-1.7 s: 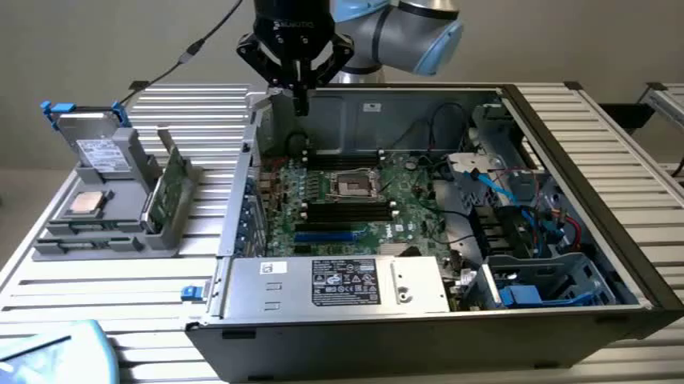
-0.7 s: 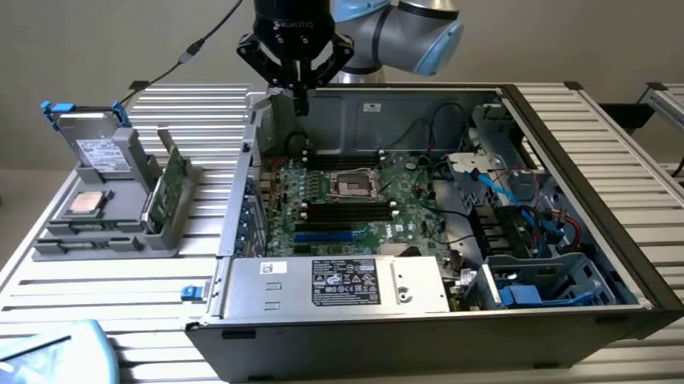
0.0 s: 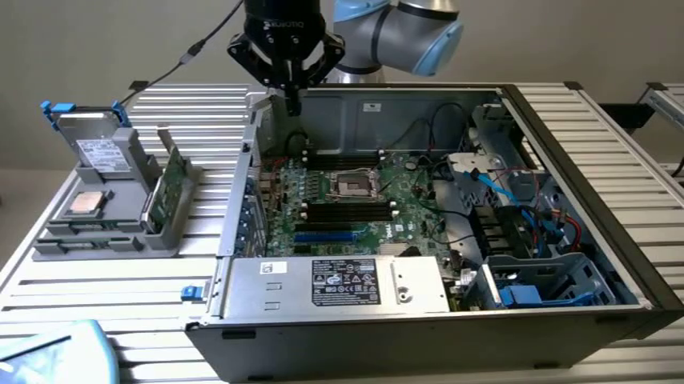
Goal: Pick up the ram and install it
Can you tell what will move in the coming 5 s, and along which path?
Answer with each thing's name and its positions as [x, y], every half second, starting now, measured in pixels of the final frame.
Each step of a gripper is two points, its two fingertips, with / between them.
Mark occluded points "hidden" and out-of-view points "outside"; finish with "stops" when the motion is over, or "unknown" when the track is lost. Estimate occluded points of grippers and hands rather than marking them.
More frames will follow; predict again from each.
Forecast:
gripper: [295, 109]/[294, 109] [274, 109]/[273, 109] [255, 110]/[255, 110] [237, 110]/[237, 110] [219, 110]/[219, 110] [201, 112]/[201, 112] [183, 113]/[182, 113] [165, 116]/[164, 116] [147, 118]/[146, 118] [129, 120]/[128, 120] [111, 124]/[111, 124]

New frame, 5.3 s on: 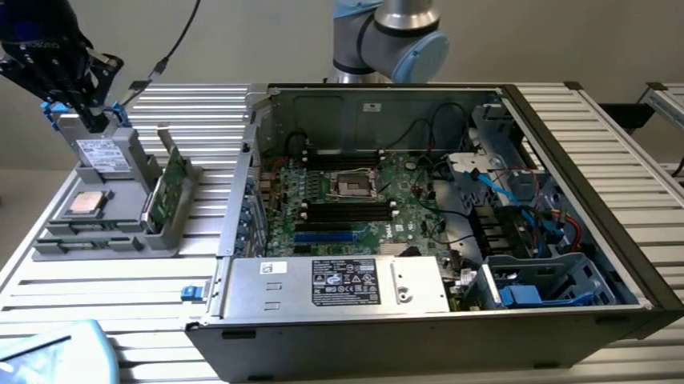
gripper: [101, 126]/[100, 126] [90, 131]/[89, 131] [81, 136]/[81, 136] [72, 142]/[71, 142] [63, 146]/[62, 146] stops

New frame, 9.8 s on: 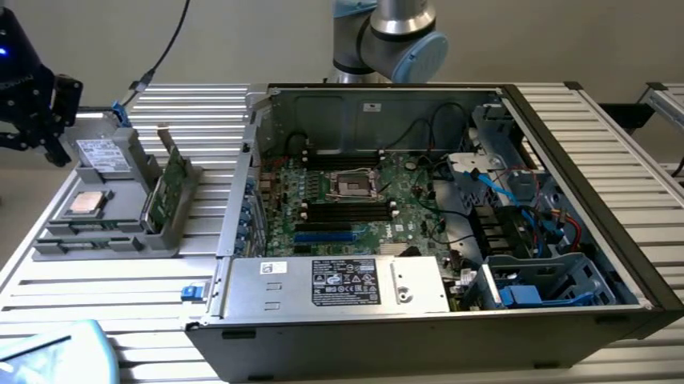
gripper: [62, 160]/[61, 160] [62, 162]/[62, 162] [63, 163]/[62, 164] [63, 165]/[63, 165] [64, 167]/[63, 167] [64, 168]/[64, 169] [64, 169]/[64, 169] [66, 167]/[63, 171] [68, 166]/[62, 174] stops

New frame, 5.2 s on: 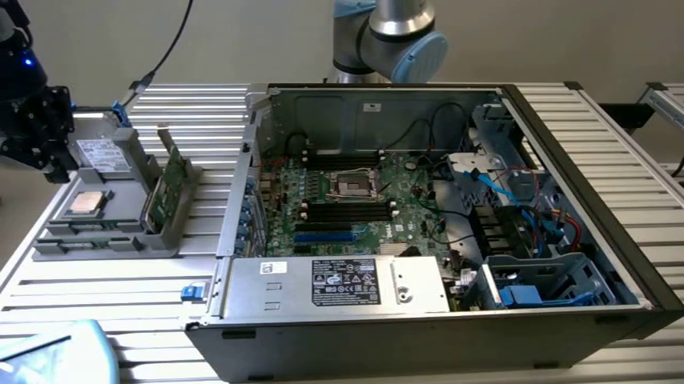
gripper: [69, 169]/[62, 179] [72, 167]/[60, 183] [74, 171]/[61, 189] [75, 176]/[63, 194] [76, 181]/[65, 199] [78, 186]/[68, 205] [80, 192]/[71, 211] [82, 198]/[73, 216] [84, 202]/[75, 221] [85, 207]/[77, 225] [88, 211]/[79, 229]

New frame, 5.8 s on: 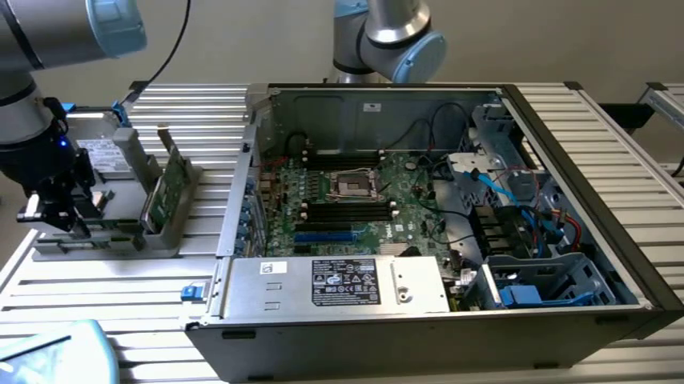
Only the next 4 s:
gripper: [92, 217]/[83, 236] [94, 220]/[85, 239] [94, 225]/[85, 244] [94, 229]/[85, 248] [95, 231]/[87, 250] [97, 233]/[88, 252] stops

